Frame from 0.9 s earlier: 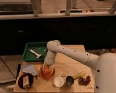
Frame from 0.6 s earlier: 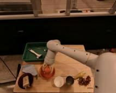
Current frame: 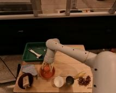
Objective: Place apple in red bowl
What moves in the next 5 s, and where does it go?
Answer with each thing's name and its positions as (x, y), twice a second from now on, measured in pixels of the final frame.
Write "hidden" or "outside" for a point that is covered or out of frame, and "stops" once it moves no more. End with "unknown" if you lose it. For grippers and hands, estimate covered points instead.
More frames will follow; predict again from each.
red-orange apple: (47, 68) (48, 71) (46, 72) (46, 72) stops

